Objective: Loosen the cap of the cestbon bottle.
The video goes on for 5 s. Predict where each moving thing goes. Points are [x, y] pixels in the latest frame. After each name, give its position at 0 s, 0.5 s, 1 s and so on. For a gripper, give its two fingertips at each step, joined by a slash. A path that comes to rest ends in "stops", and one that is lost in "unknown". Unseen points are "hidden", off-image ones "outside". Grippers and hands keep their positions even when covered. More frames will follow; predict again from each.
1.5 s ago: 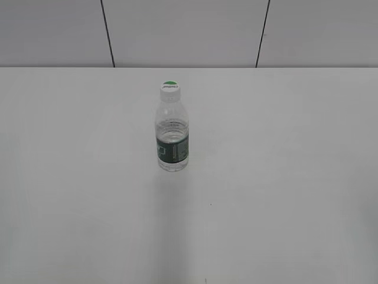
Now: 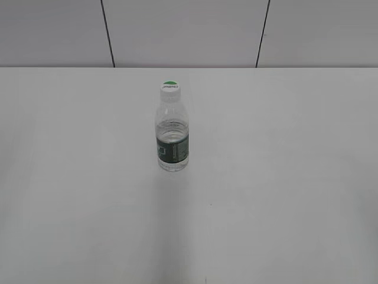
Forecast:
robot's left gripper: outside outside outside/[9, 5] [88, 77]/[96, 83] [108, 115]/[113, 122] [121, 115]/[134, 133] [134, 123]/[145, 143] [158, 125]/[164, 143] [186, 130]/[191, 148] [191, 132]/[195, 151] [191, 133]/[195, 149]

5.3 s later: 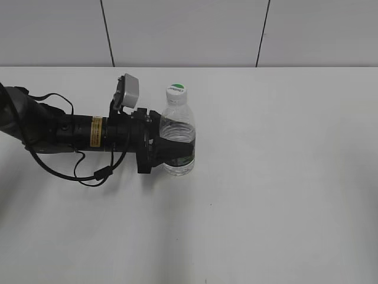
robot's left gripper: [191, 134]/[194, 148] [192, 134]/[194, 148] [194, 139]/[196, 153] [195, 140]/[196, 154] stops
robot's right gripper: outside outside [277, 65]/[311, 74] [215, 55]/[248, 66] [174, 72]/[207, 81] [166, 93]/[199, 100] [170, 95]/[199, 101] [164, 94]/[193, 98] [165, 99]/[190, 101] [168, 102]/[188, 103] [169, 104]/[187, 101]

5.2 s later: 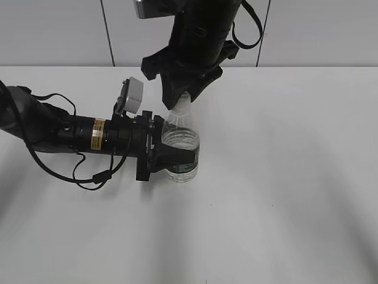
white and green bottle cap: [181, 99] [181, 99] [180, 99] [180, 99] [180, 99] [181, 99] [177, 97] [174, 93] [188, 78] [221, 64] [296, 100]
robot's right gripper: [170, 106]/[185, 100] [173, 109]/[181, 97] [178, 111]/[177, 96] [181, 112]/[172, 97] [182, 112]/[171, 98] [183, 110]/[171, 96] [184, 110]/[170, 96] [178, 108]/[163, 95] [187, 89]/[178, 73] [211, 77]/[215, 63] [292, 99]/[305, 96]

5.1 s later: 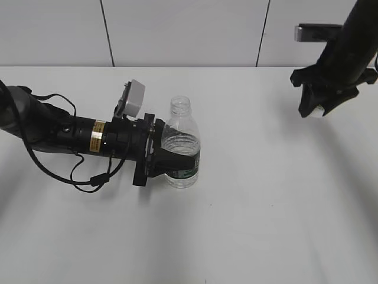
white and green bottle cap: [315, 110] [322, 137] [318, 144] [319, 147] [316, 151] stops
robot's left gripper: [196, 148]/[196, 163] [196, 148]/[196, 163] [196, 148]/[196, 163] [196, 148]/[196, 163] [196, 148]/[196, 162] [196, 148]/[196, 162] [196, 144]/[197, 160] [196, 135]/[198, 153] [195, 137]/[197, 154] [207, 121]/[207, 143] [209, 70]/[211, 94]
robot's right gripper: [301, 113]/[315, 110] [313, 138]/[328, 136] [308, 147]/[322, 145] [309, 149]/[323, 147] [307, 150]/[325, 147] [310, 137]/[331, 134] [310, 110]/[331, 107] [311, 110]/[332, 107] [311, 110]/[332, 107] [311, 111]/[333, 108] [314, 111]/[335, 108]

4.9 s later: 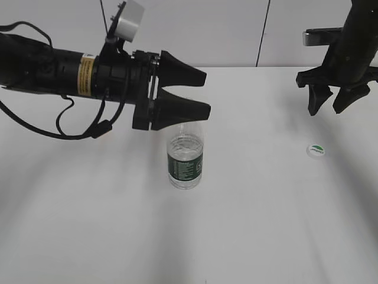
robot's left gripper: [210, 89]/[211, 112] [167, 5]/[182, 26] outside [18, 53]/[52, 55] outside/[28, 82] outside outside outside stops
robot's right gripper: [313, 113]/[334, 110] [323, 77]/[346, 74] [331, 52]/[355, 50] [337, 42]/[361, 40] [367, 27]/outside outside outside stops

